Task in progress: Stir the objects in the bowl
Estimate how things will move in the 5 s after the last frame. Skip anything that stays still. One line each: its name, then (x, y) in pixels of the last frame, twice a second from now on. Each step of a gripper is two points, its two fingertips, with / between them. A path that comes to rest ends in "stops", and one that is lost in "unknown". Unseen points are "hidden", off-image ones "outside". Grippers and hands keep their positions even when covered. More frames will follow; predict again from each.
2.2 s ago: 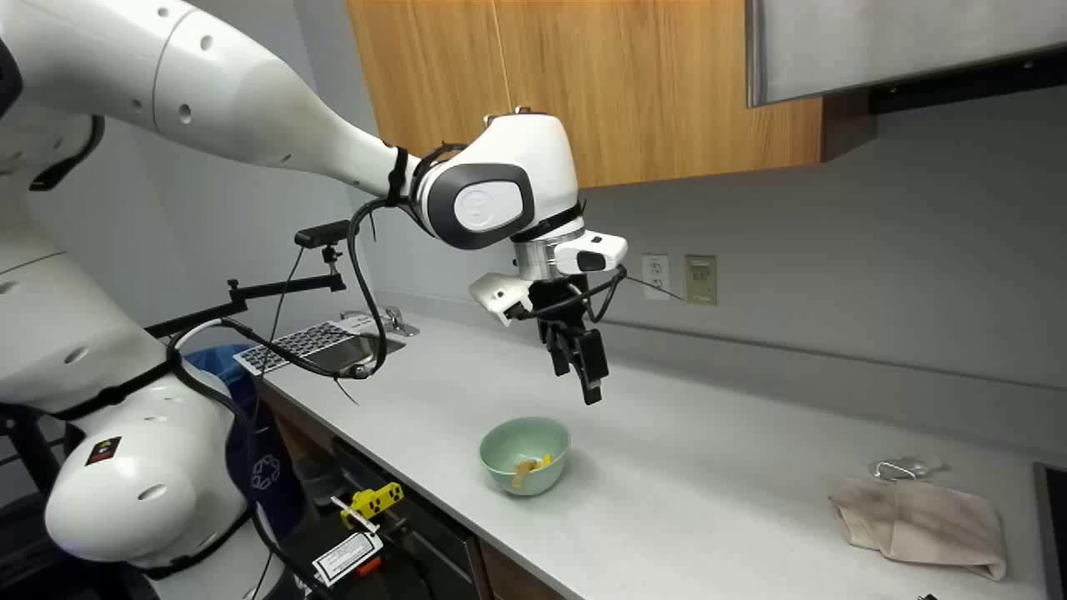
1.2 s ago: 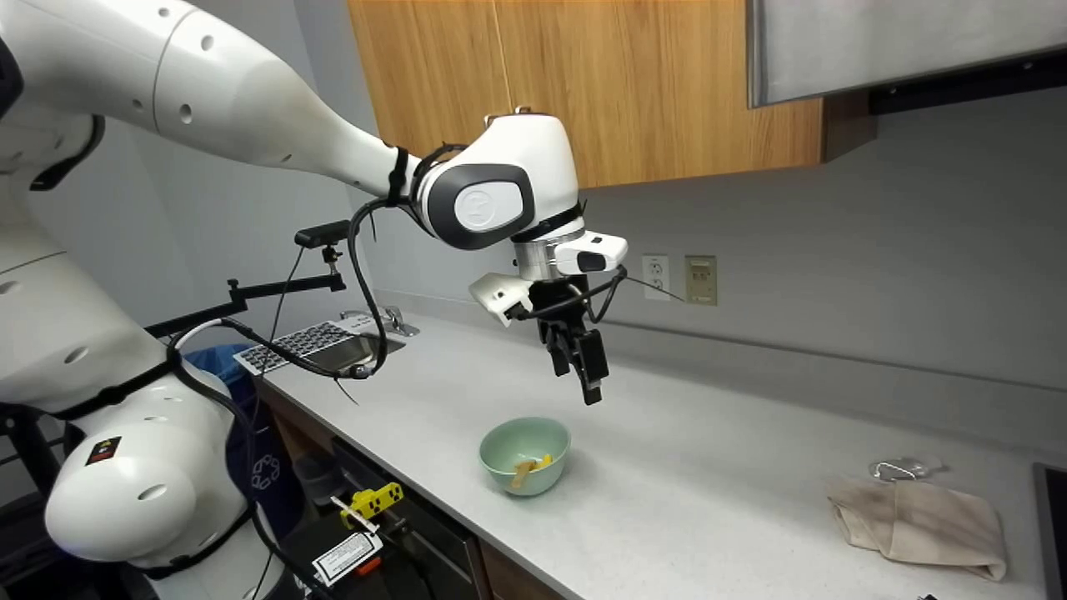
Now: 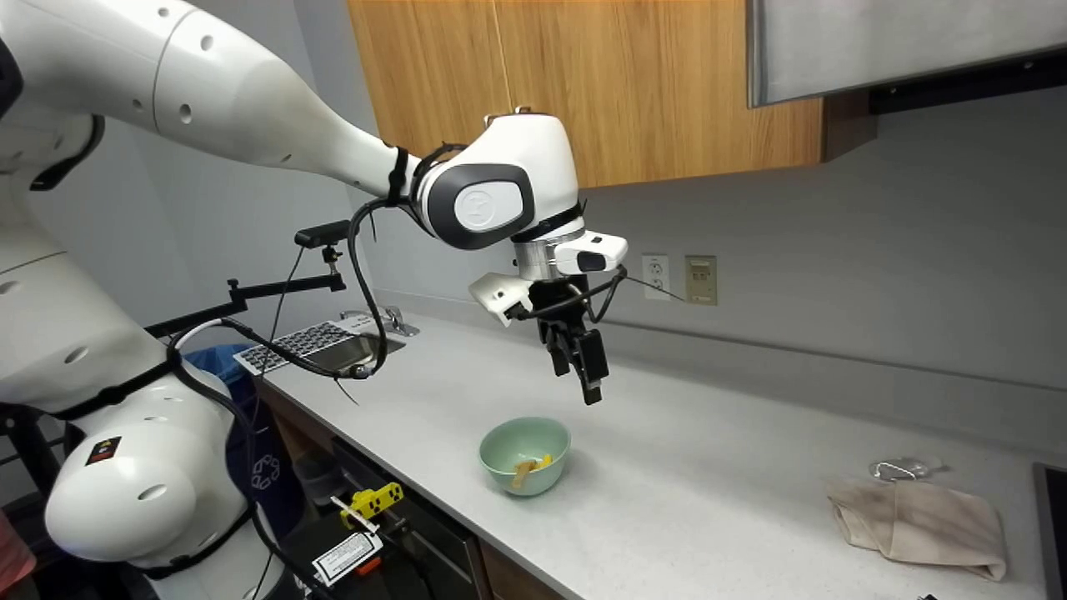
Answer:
gripper: (593, 402)/(564, 376) (588, 407)/(559, 382) (568, 420)/(530, 399) (561, 423)/(520, 405) (553, 439)/(509, 423) (551, 444)/(501, 433) (553, 456)/(500, 455) (548, 457)/(492, 465) (544, 456)/(489, 465) (548, 460)/(492, 476) (541, 470)/(495, 485)

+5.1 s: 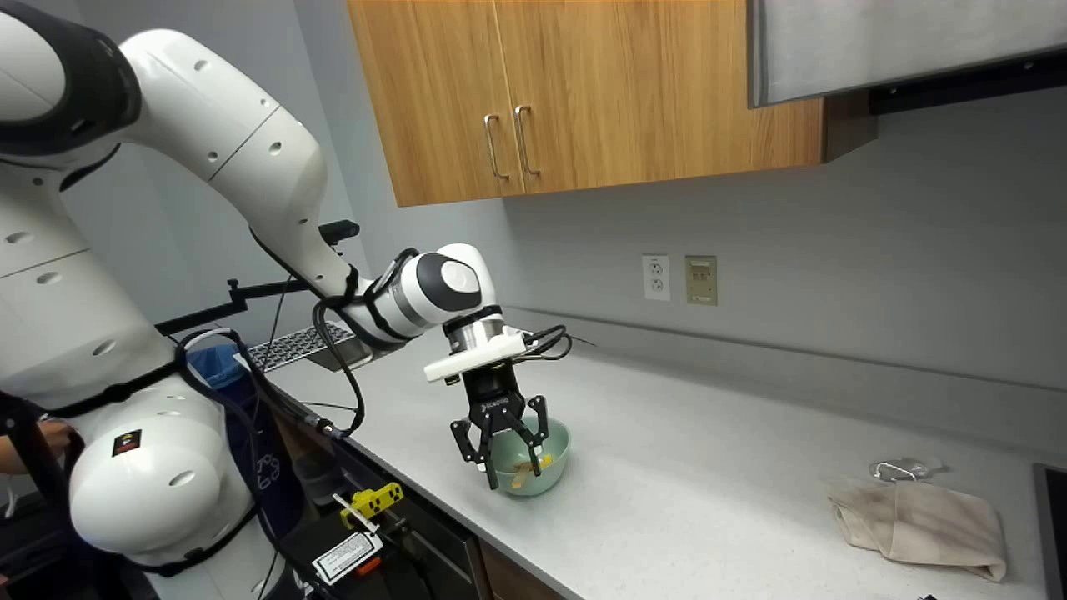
green bowl: (525, 455) (525, 455) (525, 455) (525, 455) (529, 456) (532, 458) (519, 452) (509, 441) stops
wooden spatula: (522, 473) (521, 473) (525, 469) (537, 455) (540, 447) (529, 450) (507, 454) (508, 440) (515, 430) (516, 430) (503, 443)
yellow toy blocks: (540, 463) (540, 463) (538, 464) (533, 467) (532, 469) (535, 467) (527, 451) (517, 439) stops
gripper: (539, 473)/(497, 486) (522, 481)/(512, 484) (529, 473)/(519, 477) (545, 448)/(534, 454) (548, 431)/(538, 438) (536, 440)/(525, 446) (504, 453)/(494, 457) (512, 443)/(502, 446) (518, 432)/(508, 436) (521, 422)/(511, 427) (511, 429)/(501, 433)

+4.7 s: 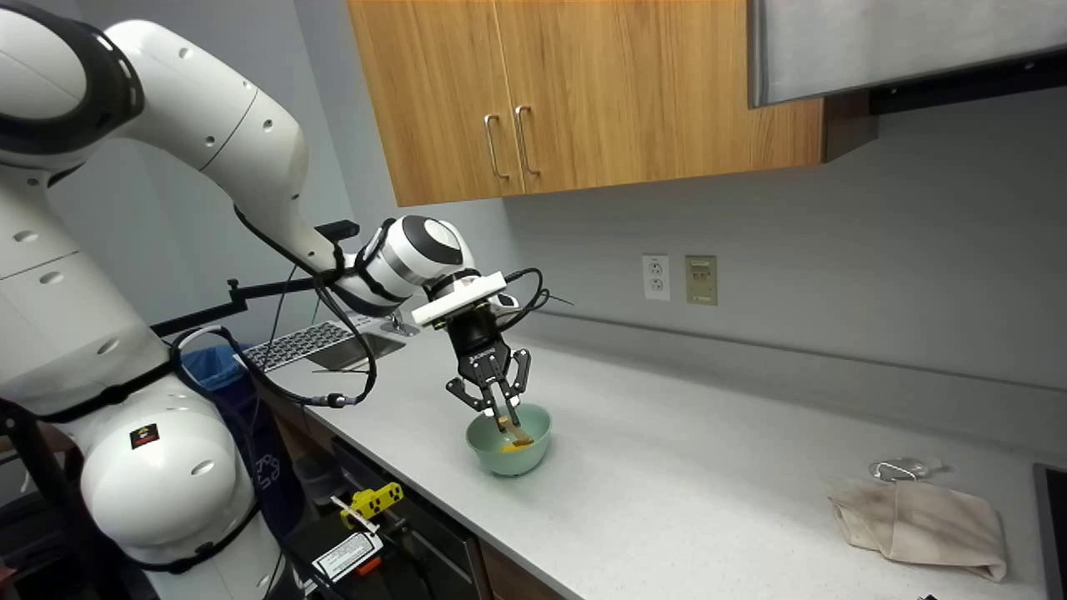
green bowl: (509, 438) (512, 438) (515, 438) (518, 437) (520, 436) (521, 434) (522, 433) (523, 431) stops
wooden spatula: (514, 433) (495, 452) (498, 448) (503, 442) (508, 438) (512, 438) (516, 438) (520, 437) (523, 435) stops
yellow toy blocks: (515, 445) (523, 448) (526, 445) (528, 441) (530, 438) (531, 436) (531, 434) (533, 432) (535, 429) stops
gripper: (518, 424)/(508, 429) (500, 448)/(489, 452) (500, 451)/(490, 454) (510, 437)/(501, 440) (516, 430)/(506, 433) (526, 431)/(515, 435) (527, 439)/(517, 442) (528, 440)/(518, 444) (530, 438)/(521, 442) stops

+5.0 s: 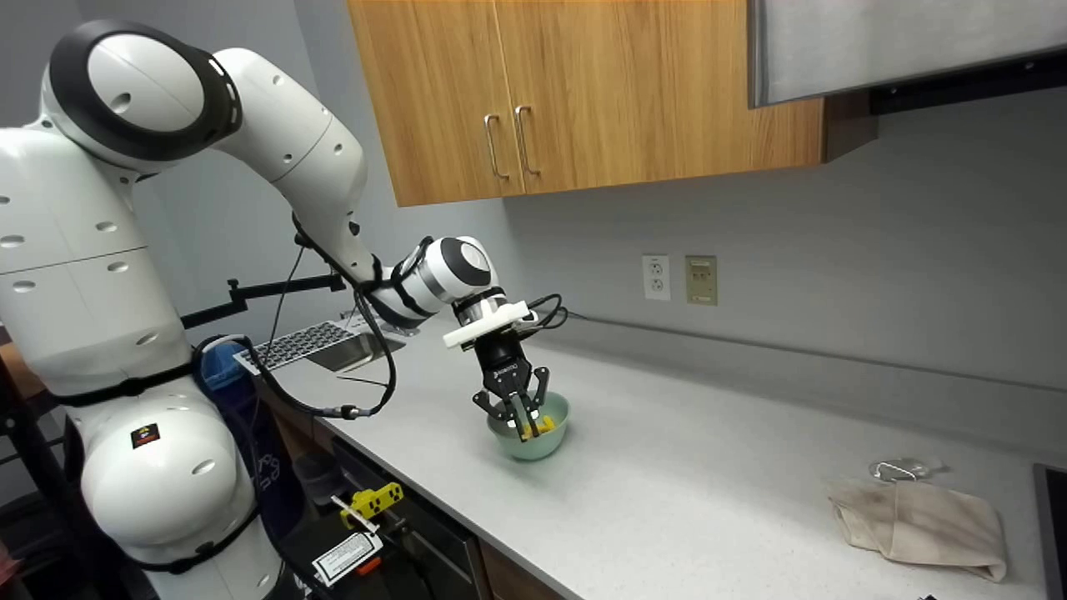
wooden spatula: (528, 430) (532, 436) (530, 437) (531, 435) (544, 433) stops
gripper: (537, 435)/(528, 439) (539, 432)/(529, 436) (537, 434)/(528, 439) (538, 437)/(529, 442) (549, 430)/(540, 435) (553, 428)/(544, 433) (551, 425)/(542, 431) (543, 437)/(535, 441) (551, 433)/(542, 438) (562, 427)/(553, 432) (552, 433)/(544, 437)

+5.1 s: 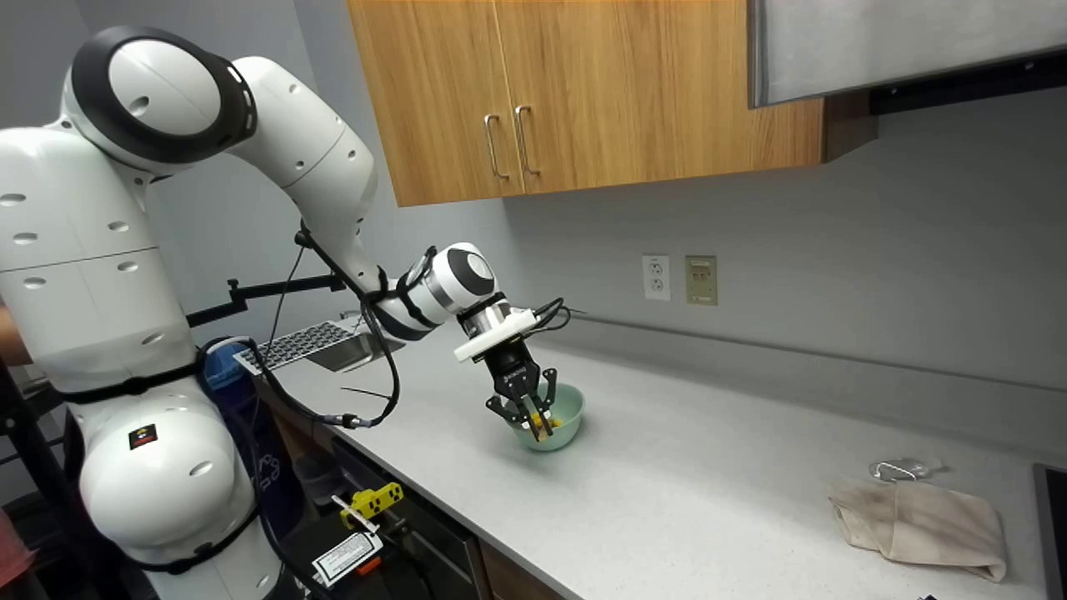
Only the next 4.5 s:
gripper: (551, 434)/(542, 438) (552, 435)/(544, 439) (564, 423)/(556, 429) (558, 428)/(550, 434) (555, 431)/(531, 443) (555, 428)/(508, 446) (552, 430)/(506, 446) (552, 430)/(506, 446) (547, 418)/(502, 436) (538, 385)/(497, 405)

